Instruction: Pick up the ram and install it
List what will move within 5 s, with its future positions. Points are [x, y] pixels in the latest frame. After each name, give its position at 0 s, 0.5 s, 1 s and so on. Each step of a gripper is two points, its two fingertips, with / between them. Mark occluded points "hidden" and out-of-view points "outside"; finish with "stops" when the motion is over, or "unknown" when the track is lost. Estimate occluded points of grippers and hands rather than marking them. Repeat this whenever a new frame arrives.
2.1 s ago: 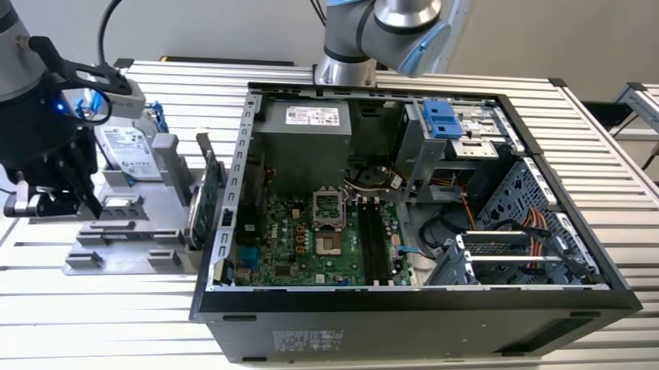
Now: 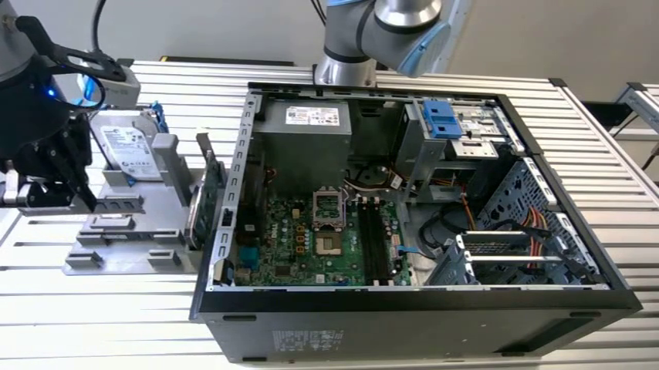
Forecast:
RAM stick: [79, 206] [78, 204] [76, 202] [75, 200] [73, 198] [72, 195] [69, 192] [67, 190] [65, 187] [62, 184] [59, 181]
gripper: [86, 208]/[86, 208] [85, 206]/[85, 206] [83, 204]/[83, 204] [81, 202]/[81, 202] [80, 199]/[80, 199] [77, 196]/[77, 196] [75, 193]/[75, 193] [72, 190]/[72, 190] [70, 187]/[70, 187] [68, 185]/[68, 185] [65, 181]/[65, 181]

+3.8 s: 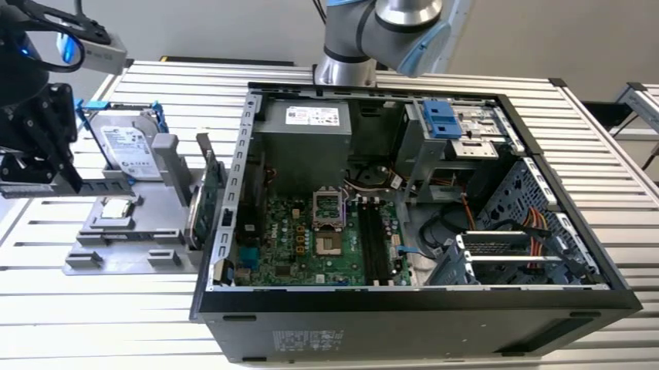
RAM stick: [66, 188] [63, 185] [61, 182] [58, 179] [55, 176] [52, 173] [49, 170] [46, 167] [43, 163] [39, 159] [37, 156]
gripper: [71, 188]/[71, 188] [69, 186]/[69, 186] [67, 183]/[67, 183] [64, 179]/[64, 179] [62, 177]/[62, 177] [59, 174]/[59, 174] [57, 171]/[57, 171] [54, 167]/[54, 167] [51, 164]/[51, 164] [48, 160]/[48, 160] [45, 156]/[45, 156]

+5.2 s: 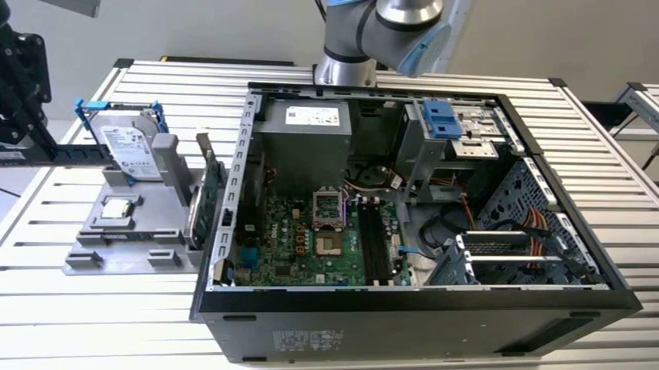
RAM stick: [36, 155] [40, 155] [47, 155] [58, 155] [68, 156] [78, 156] [87, 156] [96, 156] [105, 156] [115, 156] [125, 156]
gripper: [45, 156]/[45, 156] [47, 156]/[47, 156] [56, 156]/[56, 156] [69, 156]/[69, 156] [80, 157]/[80, 157] [89, 157]/[89, 157] [97, 157]/[97, 157] [105, 157]/[105, 157] [115, 157]/[115, 157] [124, 157]/[124, 157] [135, 157]/[135, 157]

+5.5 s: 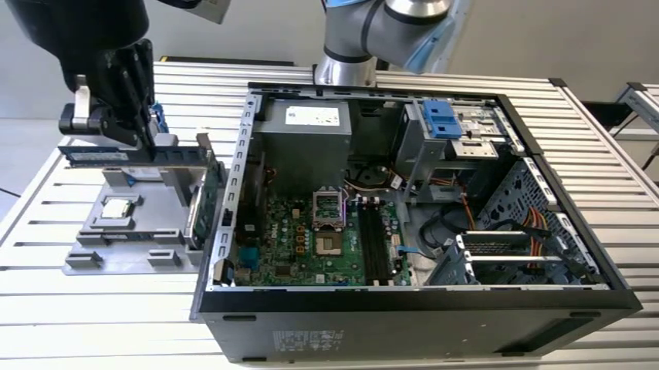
RAM stick: [135, 156] [142, 156] [150, 157] [158, 157] [165, 157] [172, 157] [178, 157] [185, 157] [192, 157] [198, 157] [205, 157]
gripper: [145, 157]/[145, 157] [155, 157]/[155, 157] [162, 157]/[162, 157] [169, 158]/[169, 158] [175, 158]/[175, 158] [179, 158]/[179, 158] [187, 158]/[187, 158] [195, 158]/[195, 158] [202, 158]/[202, 158] [209, 158]/[209, 158] [217, 158]/[217, 158]

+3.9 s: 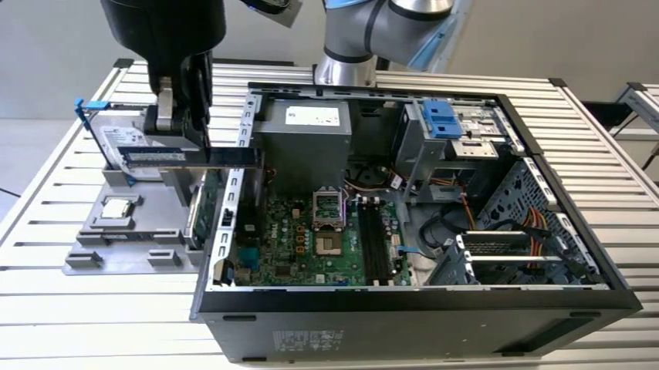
RAM stick: [191, 157] [197, 157] [204, 157] [210, 157] [217, 157] [223, 157] [229, 157] [234, 157] [240, 157] [246, 157] [252, 157]
gripper: [201, 158]/[201, 158] [208, 158]/[208, 158] [215, 158]/[215, 158] [222, 158]/[222, 158] [228, 158]/[228, 158] [233, 158]/[233, 158] [239, 158]/[239, 158] [244, 159]/[244, 159] [250, 159]/[250, 159] [255, 159]/[255, 159] [261, 159]/[261, 159]

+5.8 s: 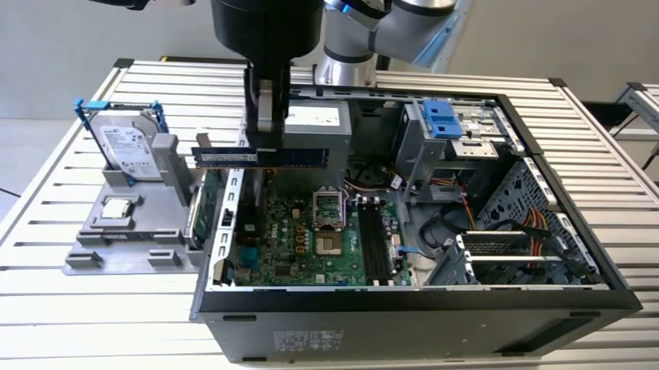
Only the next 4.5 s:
RAM stick: [262, 157] [267, 157] [273, 157] [278, 157] [283, 157] [289, 157] [294, 157] [300, 157] [305, 157] [311, 157]
gripper: [270, 159]/[270, 159] [276, 159]/[276, 159] [281, 159]/[281, 159] [286, 159]/[286, 159] [291, 159]/[291, 159] [297, 159]/[297, 159] [303, 159]/[303, 159] [309, 159]/[309, 159] [315, 159]/[315, 159] [320, 159]/[320, 159]

